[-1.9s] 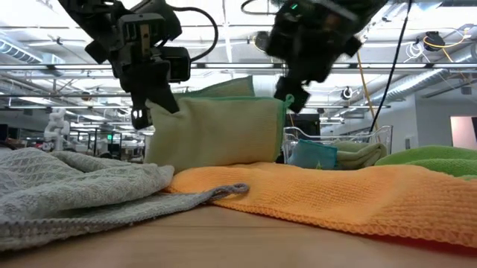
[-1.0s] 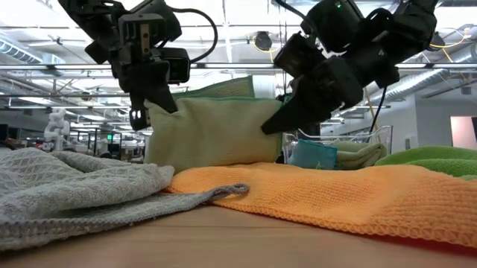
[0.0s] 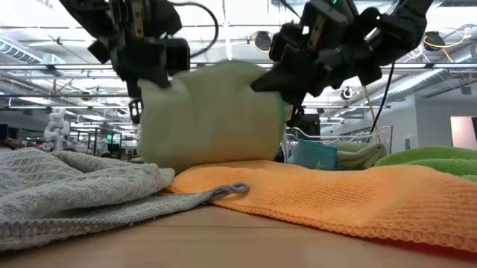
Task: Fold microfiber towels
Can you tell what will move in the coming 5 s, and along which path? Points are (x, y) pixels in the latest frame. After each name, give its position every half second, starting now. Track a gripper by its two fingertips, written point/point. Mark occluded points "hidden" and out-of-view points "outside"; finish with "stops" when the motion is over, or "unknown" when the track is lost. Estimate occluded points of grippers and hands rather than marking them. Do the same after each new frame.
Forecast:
pale green microfiber towel: (211, 118) (213, 132) (215, 146) (216, 155) (216, 155) (222, 157) (213, 137) (200, 111) (187, 84) (177, 56) (178, 55)
robot's left gripper: (166, 93)/(166, 89) (173, 160)/(173, 158) (174, 168)/(175, 162) (145, 142)/(160, 122) (138, 163)/(178, 138) (163, 192)/(187, 175) (180, 171)/(181, 170) (175, 105)/(175, 104) (149, 53)/(150, 52) (139, 28)/(139, 27) (144, 21)/(144, 19)
robot's right gripper: (250, 90)/(249, 91) (248, 127)/(248, 129) (251, 146)/(253, 153) (252, 149)/(257, 159) (251, 150)/(256, 159) (252, 150)/(256, 160) (266, 133)/(271, 143) (270, 45)/(278, 68) (202, 10)/(204, 42) (175, 4)/(171, 45) (166, 3)/(159, 48)

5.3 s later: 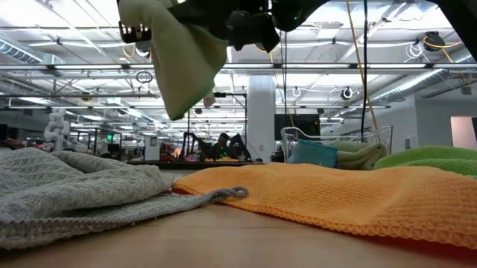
pale green microfiber towel: (181, 54) (189, 64) (246, 73) (299, 90) (336, 105) (350, 118) (358, 130) (364, 135) stops
robot's left gripper: (155, 11)/(155, 9) (149, 36)/(150, 23) (141, 46)/(152, 17) (148, 51)/(159, 33) (166, 45)/(176, 30) (173, 43)/(181, 30) (174, 43)/(181, 30) (174, 42)/(181, 29) (174, 37)/(181, 22) (175, 34)/(180, 19) (174, 33)/(180, 18)
robot's right gripper: (163, 12)/(156, 44) (170, 42)/(169, 46) (223, 60)/(223, 63) (281, 86)/(283, 88) (318, 105)/(320, 106) (344, 129)/(346, 130) (350, 142)/(353, 143) (354, 137)/(366, 141) (352, 114)/(369, 120) (336, 90)/(338, 91) (358, 117)/(358, 117)

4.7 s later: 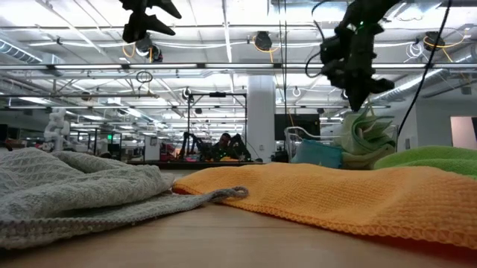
pale green microfiber towel: (367, 134) (366, 137) (362, 147) (362, 141) (363, 142) (364, 143) (364, 144) (363, 144) (362, 144) stops
robot's right gripper: (354, 109)/(355, 109) (368, 133)/(368, 133) (371, 160)/(371, 160) (352, 122)/(352, 122) (356, 137)/(356, 137) (359, 161)/(359, 161) (366, 134)/(366, 134) (367, 144)/(367, 144) (366, 163)/(366, 163) (365, 144)/(365, 144) (350, 127)/(350, 127)

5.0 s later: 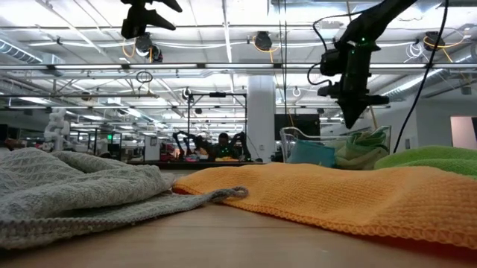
gray microfiber towel: (83, 195) (83, 195) (83, 195) (83, 195) (83, 195) (83, 195) (107, 176) (131, 158) (179, 122) (205, 106) (210, 106)
robot's left gripper: (174, 29)/(180, 13) (174, 26)/(180, 8) (174, 25)/(180, 7) (136, 46)/(144, 29) (105, 107)/(88, 90) (93, 156)/(61, 150) (78, 181)/(65, 181) (148, 97)/(148, 97) (200, 16)/(200, 15) outside (211, 3)/(211, 2)
robot's right gripper: (350, 127)/(350, 127) (363, 161)/(363, 161) (365, 127)/(365, 127) (349, 63)/(349, 63) (332, 29)/(332, 29) (333, 27)/(333, 27) (332, 43)/(332, 43) (298, 36)/(298, 36) (264, 34)/(264, 38) outside (229, 14)/(237, 28)

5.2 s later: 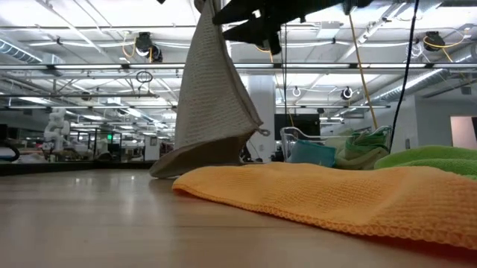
gray microfiber towel: (212, 106) (213, 106) (233, 103) (268, 119) (267, 120) (271, 121) (274, 122) (275, 123) (272, 125) (263, 125) (252, 119)
robot's left gripper: (211, 3)/(211, 2) (211, 2)/(212, 1) (194, 20)/(197, 17) outside (224, 46)/(233, 25) (211, 44)/(222, 30) (250, 65)/(274, 51) (261, 87)/(281, 76) (270, 80)/(271, 79) (204, 29)/(204, 29) (201, 21)/(201, 20)
robot's right gripper: (214, 23)/(222, 37) (218, 43)/(220, 47) (233, 38)/(233, 39) (262, 54)/(262, 54) (261, 60)/(261, 60) (263, 59)/(263, 59) (264, 63)/(264, 63) (266, 66)/(266, 66) (265, 66)/(266, 66) (291, 62)/(291, 75) (296, 81)/(294, 94)

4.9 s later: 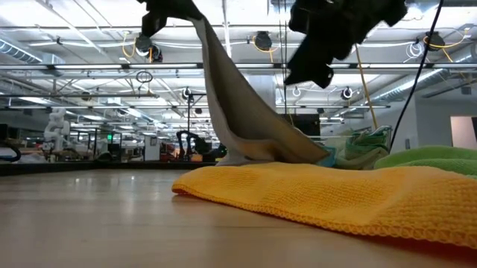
gray microfiber towel: (252, 119) (252, 121) (251, 123) (250, 123) (234, 119) (218, 115) (203, 111) (192, 134) (191, 142) (191, 149) (191, 154)
robot's left gripper: (201, 21)/(201, 20) (202, 26)/(202, 25) (202, 31)/(202, 31) (201, 31)/(201, 31) outside outside outside (148, 70)/(148, 70) (140, 85)/(140, 85) (121, 106)/(121, 106) (109, 114)/(109, 114)
robot's right gripper: (286, 67)/(285, 81) (327, 136)/(322, 139) (316, 155)/(311, 153) (311, 149)/(311, 149) (297, 50)/(297, 50) outside outside (240, 73)/(240, 73) (235, 75)/(235, 75) (259, 95)/(259, 95) (292, 124)/(292, 124)

